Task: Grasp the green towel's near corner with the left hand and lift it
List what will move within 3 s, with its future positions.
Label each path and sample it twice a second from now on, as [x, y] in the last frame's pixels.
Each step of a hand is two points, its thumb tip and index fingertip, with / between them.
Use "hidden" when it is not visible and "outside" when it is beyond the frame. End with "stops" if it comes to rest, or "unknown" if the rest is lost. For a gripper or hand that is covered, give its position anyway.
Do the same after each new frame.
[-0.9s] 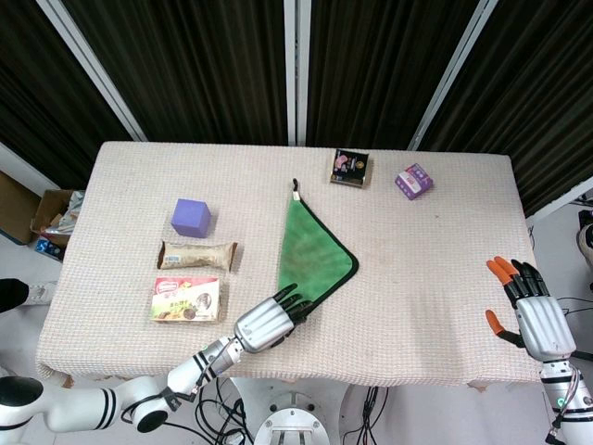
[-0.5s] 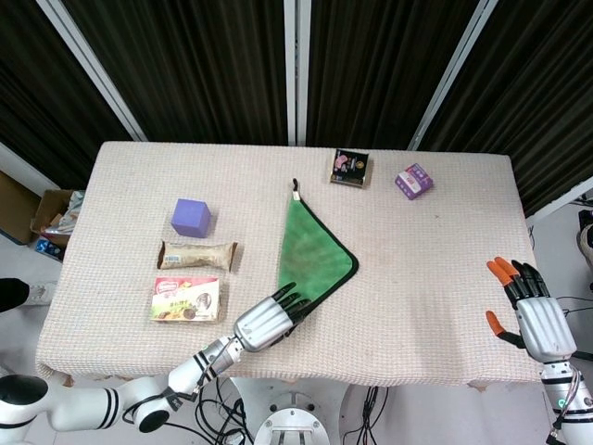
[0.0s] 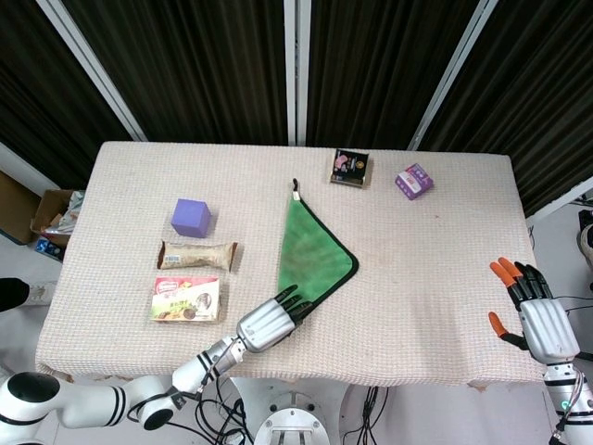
green towel: [310, 261] [309, 269] [300, 284] [302, 278] [302, 271] [302, 265] [302, 262]
left robot hand: [299, 324]/[311, 304] [291, 337]/[307, 311] [271, 337]/[290, 308] [294, 267]/[300, 247] [301, 232]/[305, 214] [304, 220]/[309, 203] [297, 210]/[309, 190]
right robot hand: [491, 313]/[491, 264] [488, 312]/[489, 262] [486, 311]/[486, 262] [496, 312]/[497, 263] [500, 310]/[502, 260] [502, 309]/[504, 258] [503, 309]/[506, 258]

